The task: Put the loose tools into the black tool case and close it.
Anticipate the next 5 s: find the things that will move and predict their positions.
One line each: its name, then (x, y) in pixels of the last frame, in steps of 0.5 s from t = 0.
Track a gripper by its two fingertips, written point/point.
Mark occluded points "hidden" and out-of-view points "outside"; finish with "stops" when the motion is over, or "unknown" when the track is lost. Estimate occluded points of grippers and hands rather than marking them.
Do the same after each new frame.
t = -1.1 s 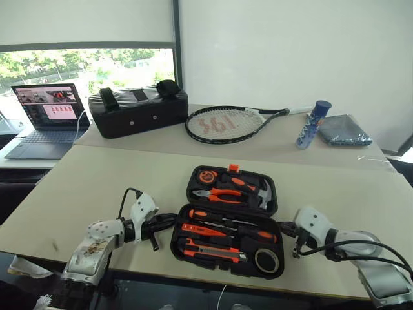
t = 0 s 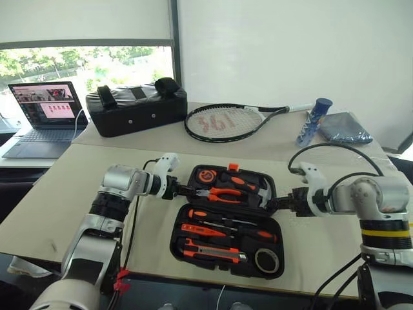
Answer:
black tool case with orange latch: (228, 223) (226, 220) (223, 216) (222, 218) (223, 232) (218, 243) (220, 237) (228, 212) (230, 211) (228, 211) (226, 211)
left gripper: (199, 192)/(199, 195) (194, 188)/(193, 191) (185, 183)/(185, 186) (180, 183)/(181, 188) (167, 196)/(174, 212) (143, 210)/(150, 231) (168, 231)/(166, 238) (182, 223)/(182, 226) (187, 200)/(187, 202) (216, 198)/(215, 200) (239, 196)/(237, 198)
right gripper: (267, 203)/(267, 207) (270, 203)/(269, 207) (272, 203)/(271, 206) (276, 208)/(273, 213) (284, 220)/(277, 237) (294, 237)/(290, 263) (274, 250)/(274, 253) (277, 210)/(277, 213) (284, 226)/(284, 228) (257, 233)/(257, 235) (234, 239)/(234, 241)

